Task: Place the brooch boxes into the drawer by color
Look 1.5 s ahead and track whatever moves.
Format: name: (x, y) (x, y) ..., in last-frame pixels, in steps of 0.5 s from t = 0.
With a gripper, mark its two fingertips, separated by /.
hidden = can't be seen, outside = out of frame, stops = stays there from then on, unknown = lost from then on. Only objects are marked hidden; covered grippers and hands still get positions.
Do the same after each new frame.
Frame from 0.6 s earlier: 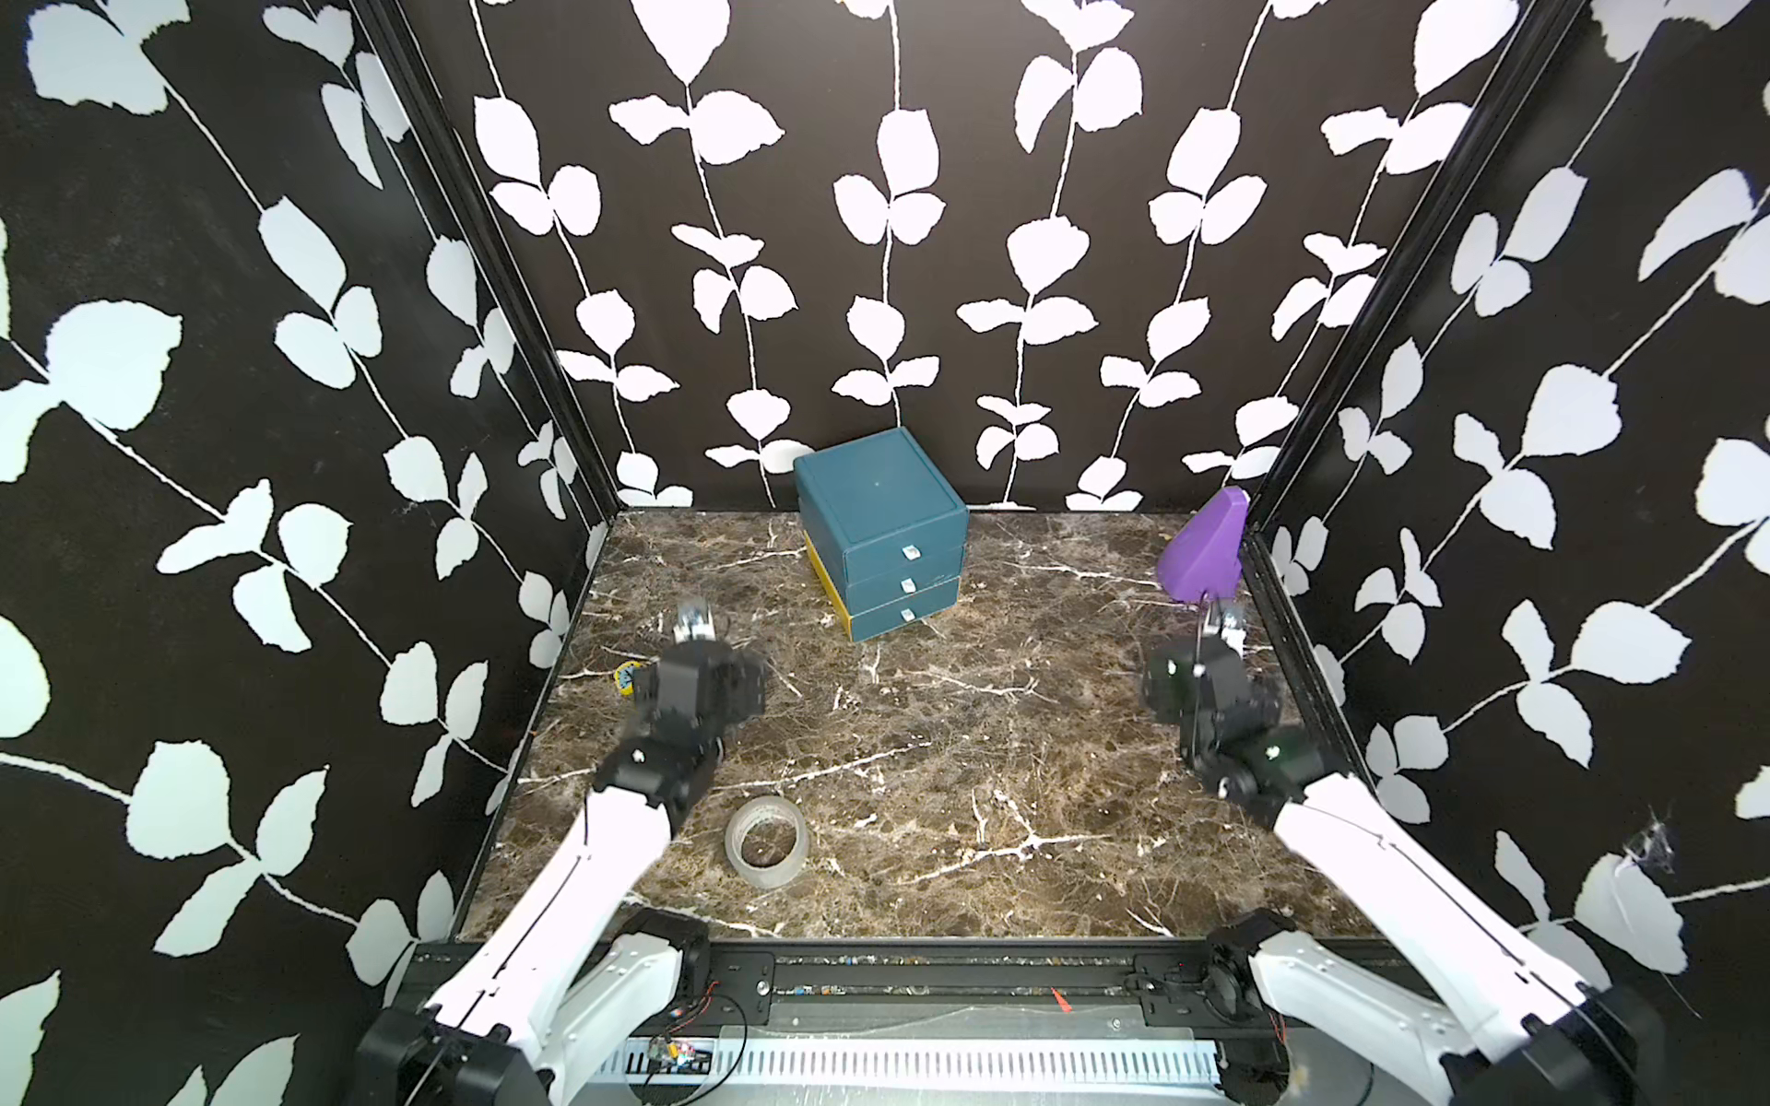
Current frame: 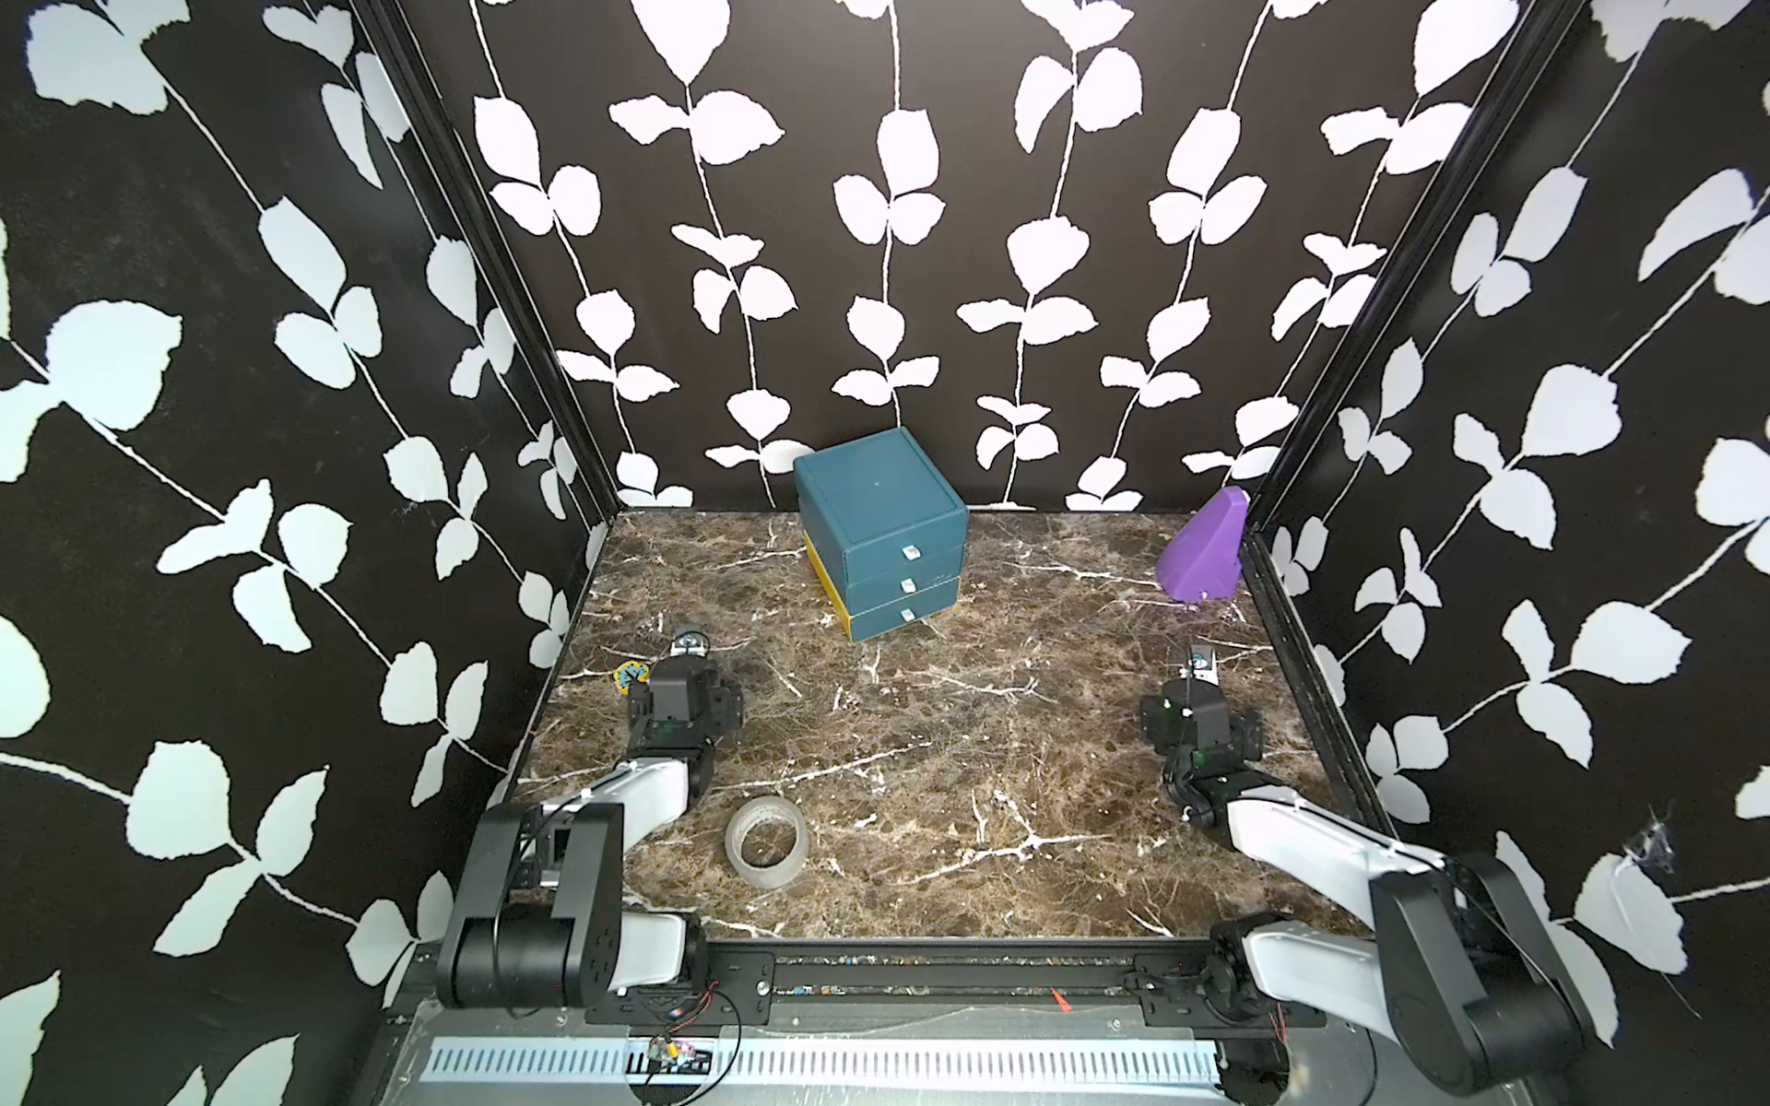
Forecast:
robot's left gripper: (650, 687)/(718, 683) (673, 654)/(738, 653) stops
robot's right gripper: (1167, 698)/(1241, 705) (1154, 667)/(1225, 671) stops

